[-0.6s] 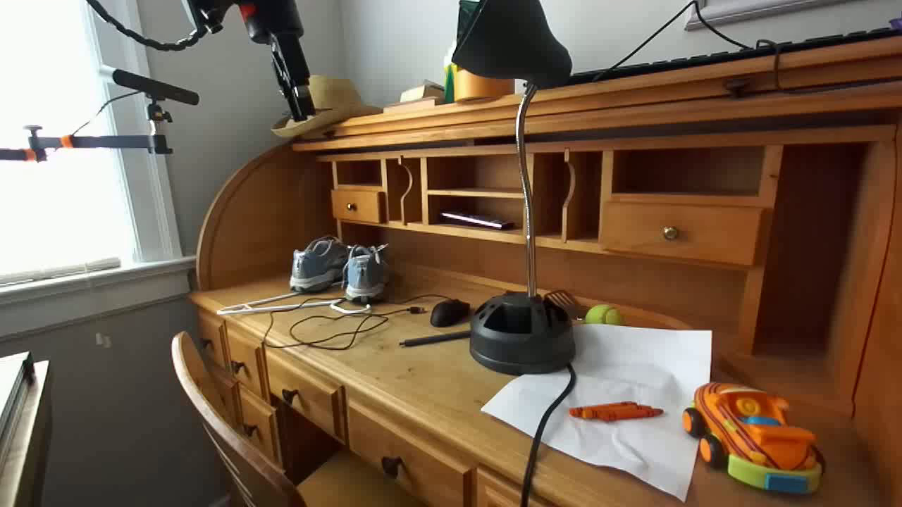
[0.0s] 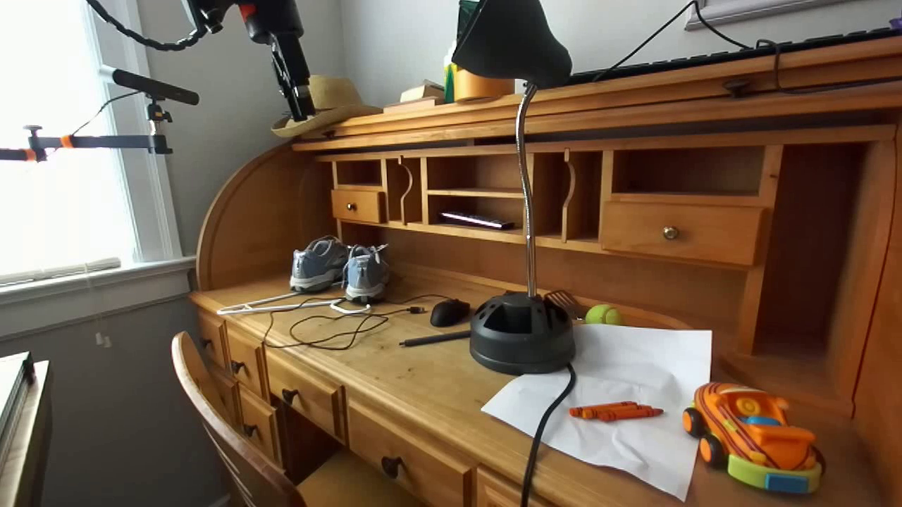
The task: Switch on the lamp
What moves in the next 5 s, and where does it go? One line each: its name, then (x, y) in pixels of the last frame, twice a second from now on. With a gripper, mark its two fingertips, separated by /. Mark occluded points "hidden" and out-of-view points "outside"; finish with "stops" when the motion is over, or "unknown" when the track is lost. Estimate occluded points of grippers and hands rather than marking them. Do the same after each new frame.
gripper: (310, 115)/(302, 121) (326, 132)/(317, 136) (361, 170)/(358, 177) (398, 202)/(397, 203) (439, 218)/(438, 217) (467, 233)/(466, 233) (486, 258)/(486, 257) (487, 263)/(487, 263) (492, 266)/(492, 266) (496, 274)/(496, 274) (505, 281)/(505, 281)

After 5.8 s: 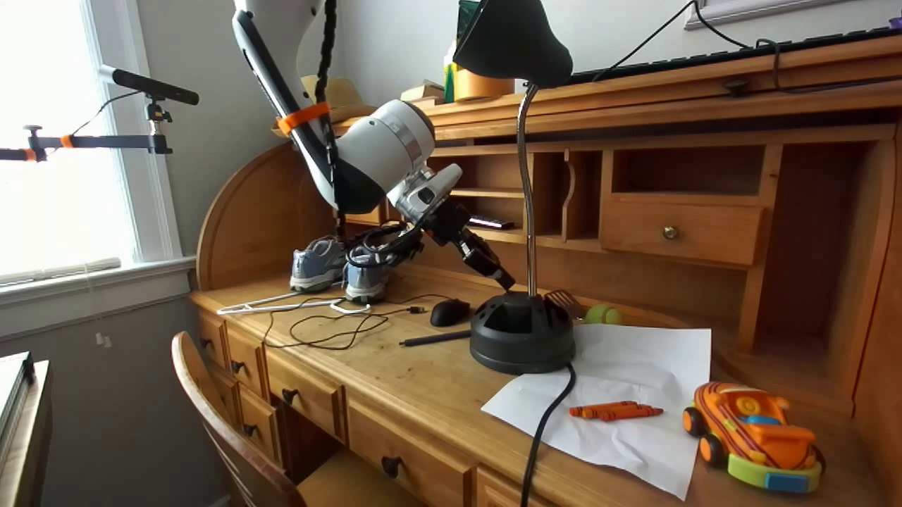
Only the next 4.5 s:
gripper: (512, 285)/(512, 285) (513, 285)/(513, 285) (513, 285)/(513, 284) (516, 284)/(516, 283) (515, 286)/(515, 285) (513, 286)/(513, 286) (506, 290)/(506, 290) (503, 271)/(503, 271) (451, 267)/(449, 265) (379, 298)/(370, 294)

